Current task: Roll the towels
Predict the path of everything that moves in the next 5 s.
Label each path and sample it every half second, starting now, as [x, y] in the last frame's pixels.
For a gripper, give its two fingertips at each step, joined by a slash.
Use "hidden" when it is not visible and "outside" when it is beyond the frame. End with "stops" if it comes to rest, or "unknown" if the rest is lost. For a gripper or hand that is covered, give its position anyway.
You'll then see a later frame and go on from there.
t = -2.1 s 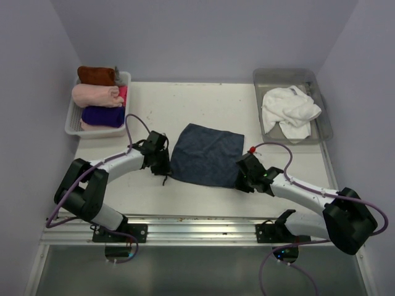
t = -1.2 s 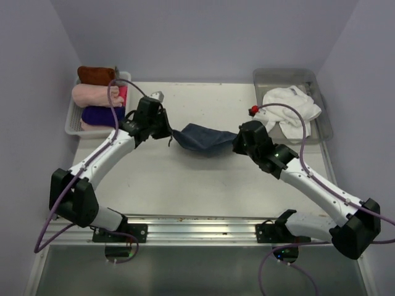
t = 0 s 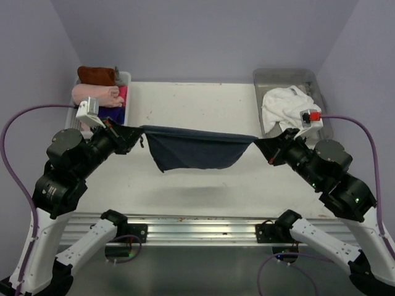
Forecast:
dark blue towel: [196, 148] [196, 157] [193, 149] [193, 146] [194, 153] [194, 154] [194, 154] [195, 154] [197, 155] [200, 155] [201, 154]
robot's left gripper: [143, 128]/[143, 128] [159, 128]/[159, 128] [159, 123]/[159, 123] [160, 129]/[160, 129] [158, 151]/[158, 151] [157, 158]/[157, 158] [153, 157]/[162, 154] [175, 156]/[175, 156] [176, 162]/[176, 162] [183, 143]/[183, 143] [181, 137]/[185, 136]
robot's right gripper: [256, 139]/[256, 139] [239, 141]/[239, 141] [229, 122]/[229, 122] [231, 135]/[231, 135] [229, 158]/[229, 158] [229, 162]/[229, 162] [226, 163]/[234, 163] [224, 144]/[224, 144] [226, 151]/[226, 151] [218, 183]/[218, 183] [216, 168]/[217, 168]

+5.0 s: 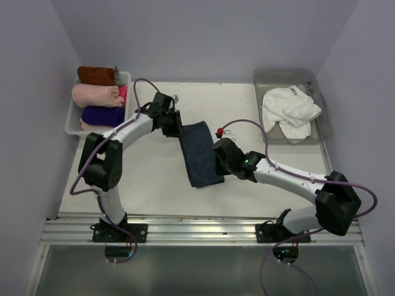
dark blue towel: [201, 154] [201, 154] [199, 157] [199, 157] [199, 157] [199, 157] [199, 157] [199, 157] [197, 154] [197, 148] [196, 148]
robot's left gripper: [181, 137]/[185, 136] [185, 167]/[189, 167] [176, 185]/[186, 184] [180, 186]/[187, 185] [179, 185]/[186, 184] [181, 184]/[188, 183] [183, 184]/[188, 183] [185, 184]/[185, 184] [183, 180]/[183, 180] [184, 165]/[184, 165] [184, 159]/[184, 159]
robot's right gripper: [215, 168]/[216, 168] [219, 175]/[220, 175] [212, 180]/[215, 180] [217, 185]/[224, 185] [215, 186]/[222, 186] [214, 185]/[220, 185] [213, 186]/[217, 186] [215, 186]/[215, 186] [213, 175]/[213, 175] [212, 163]/[212, 163] [212, 160]/[212, 160]

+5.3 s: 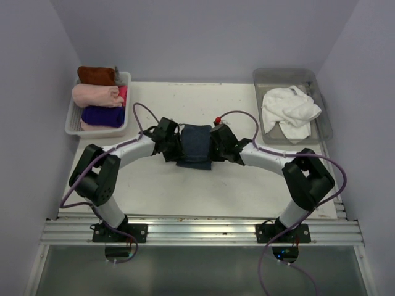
dark blue towel: [196, 147] [194, 147] [194, 147] [194, 147] [194, 147] [194, 147] [194, 147] [193, 154] stops
robot's left gripper: [178, 160]/[186, 157] [177, 157]/[186, 155] [182, 158]/[187, 157] [181, 151]/[185, 150] [180, 148]/[185, 147] [173, 141]/[179, 139] [167, 161]/[174, 159] [167, 162]/[174, 160] [155, 154]/[162, 151] [158, 160]/[166, 156] [159, 161]/[168, 158]
robot's right gripper: [209, 157]/[211, 157] [209, 156]/[219, 157] [207, 161]/[207, 161] [205, 155]/[205, 155] [205, 152]/[207, 151] [202, 159]/[204, 159] [201, 157]/[205, 156] [203, 163]/[205, 163] [191, 174]/[199, 169] [188, 185]/[193, 177] [187, 179]/[193, 172]

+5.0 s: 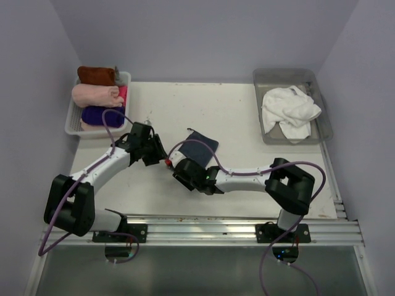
robot's left gripper: [159, 161]/[168, 157] [160, 162]/[169, 158] [166, 170]/[176, 164] [169, 167]/[179, 161] [172, 166]/[175, 164] [166, 168]/[175, 162] [168, 160]/[172, 158] [175, 161]/[179, 159] [178, 160]/[182, 158] stops
robot's right gripper: [188, 180]/[193, 173] [189, 174]/[189, 174] [188, 173]/[188, 173] [188, 176]/[188, 176] [188, 177]/[188, 177] [187, 176]/[187, 176] [185, 171]/[185, 171] [188, 171]/[188, 171] [189, 171]/[189, 171] [194, 166]/[202, 165] [190, 172]/[191, 172]

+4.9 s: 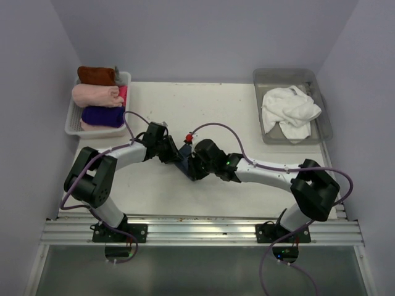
robot's left gripper: [179, 160]/[182, 158] [179, 160]/[182, 158] [179, 160]/[182, 158] [179, 160]/[182, 158] [172, 158]/[179, 154] [167, 157]/[181, 150] [171, 163]/[184, 156] [179, 162]/[180, 161] [179, 163]/[179, 163] [178, 163]/[178, 163] [171, 163]/[183, 155]
robot's right gripper: [188, 173]/[189, 173] [196, 171]/[197, 171] [185, 173]/[193, 166] [187, 180]/[195, 171] [192, 171]/[192, 171] [187, 172]/[187, 172] [188, 172]/[188, 172] [187, 174]/[189, 173] [182, 172]/[192, 165] [185, 177]/[189, 172] [190, 172]/[190, 172]

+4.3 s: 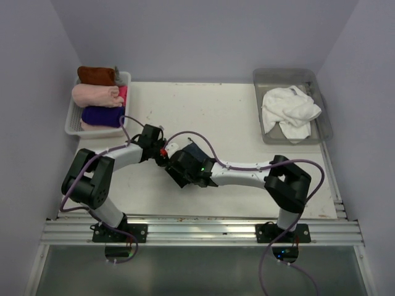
robot's left gripper: [178, 163]/[178, 163] [172, 165]/[183, 158] [171, 165]/[184, 157] [174, 165]/[185, 157] [177, 164]/[184, 159] [176, 162]/[183, 158] [177, 162]/[184, 158] [177, 162]/[187, 156] [173, 158]/[187, 150] [175, 163]/[189, 156] [180, 164]/[187, 160]
robot's right gripper: [179, 178]/[188, 169] [188, 174]/[188, 174] [189, 171]/[189, 171] [190, 171]/[190, 171] [192, 171]/[195, 171] [184, 171]/[195, 163] [184, 177]/[192, 168] [191, 172]/[193, 171] [193, 169]/[193, 169] [192, 171]/[192, 171] [193, 170]/[196, 170]

